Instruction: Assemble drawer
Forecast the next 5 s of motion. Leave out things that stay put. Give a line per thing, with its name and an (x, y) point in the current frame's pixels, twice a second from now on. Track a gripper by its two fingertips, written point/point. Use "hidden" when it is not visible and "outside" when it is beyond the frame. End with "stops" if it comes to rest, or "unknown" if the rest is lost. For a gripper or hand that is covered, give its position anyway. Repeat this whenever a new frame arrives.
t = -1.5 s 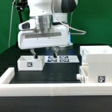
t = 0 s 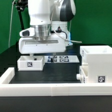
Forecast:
white drawer with knob: (31, 63) (31, 63) (32, 63) (32, 63) (34, 62) (39, 59) (43, 58) (46, 58) (50, 58) (57, 60) (64, 63)
gripper: (36, 63)/(50, 62) (37, 64)/(51, 64) (39, 65)/(49, 64) (43, 64)/(44, 64) (43, 64)/(44, 64) (50, 57)/(51, 57) (52, 54)/(53, 54) (52, 56)/(52, 56) (51, 57)/(51, 57) (55, 59)/(55, 59) (58, 62)/(58, 61)

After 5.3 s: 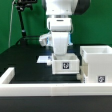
white drawer with knob: (65, 64) (73, 65) (73, 65) (73, 66) (73, 66) (74, 66) (80, 66) (82, 66) stops
gripper: (59, 63)/(58, 62) (65, 64)/(65, 64) (67, 64)/(66, 64) (67, 64)/(67, 64) (67, 64)/(67, 64) (67, 64)/(67, 64) (72, 64)/(72, 63) (74, 65)/(73, 62) (73, 55)/(71, 50) (59, 56)/(58, 51) (55, 62)/(52, 56)

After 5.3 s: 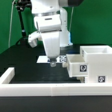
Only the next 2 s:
white drawer with knob: (82, 66) (87, 66) (94, 65) (96, 65) (96, 65)
gripper: (53, 66)/(50, 59) (62, 66)/(61, 59) (72, 66)/(71, 58) (73, 65)/(72, 58) (62, 61)/(64, 55)

